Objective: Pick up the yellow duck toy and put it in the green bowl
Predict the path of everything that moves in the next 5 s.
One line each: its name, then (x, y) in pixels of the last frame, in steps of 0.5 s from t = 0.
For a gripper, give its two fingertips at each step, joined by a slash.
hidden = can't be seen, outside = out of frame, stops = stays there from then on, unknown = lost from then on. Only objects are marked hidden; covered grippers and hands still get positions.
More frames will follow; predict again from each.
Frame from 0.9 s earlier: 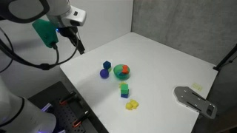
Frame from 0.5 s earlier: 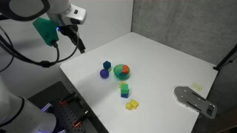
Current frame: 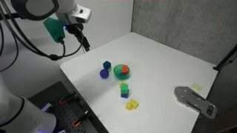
yellow duck toy: (132, 105) (132, 105) (132, 105) (132, 105) (132, 105) (132, 105) (132, 105) (132, 105) (131, 106) (133, 102) (136, 90)
gripper: (87, 51)/(80, 42) (99, 57)/(94, 48) (117, 70)/(113, 60) (128, 84)/(125, 73) (130, 91)/(127, 81) (130, 92)/(128, 81) (135, 100)/(133, 89) (136, 109)/(134, 98) (136, 111)/(133, 101) (138, 107)/(136, 100) (141, 95)/(139, 88)

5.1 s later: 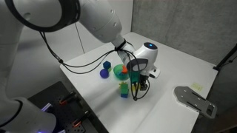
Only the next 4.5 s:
yellow duck toy: (137, 87) (128, 75) (119, 69) (118, 68) (120, 68) stops
gripper: (141, 90)/(139, 84) (133, 76)/(131, 71) (122, 70)/(120, 66) (120, 69)/(118, 64) (125, 69)/(123, 63) (128, 67)/(125, 60) (129, 69)/(124, 62) (122, 74)/(117, 67) (114, 68)/(107, 62) (108, 56)/(101, 49)

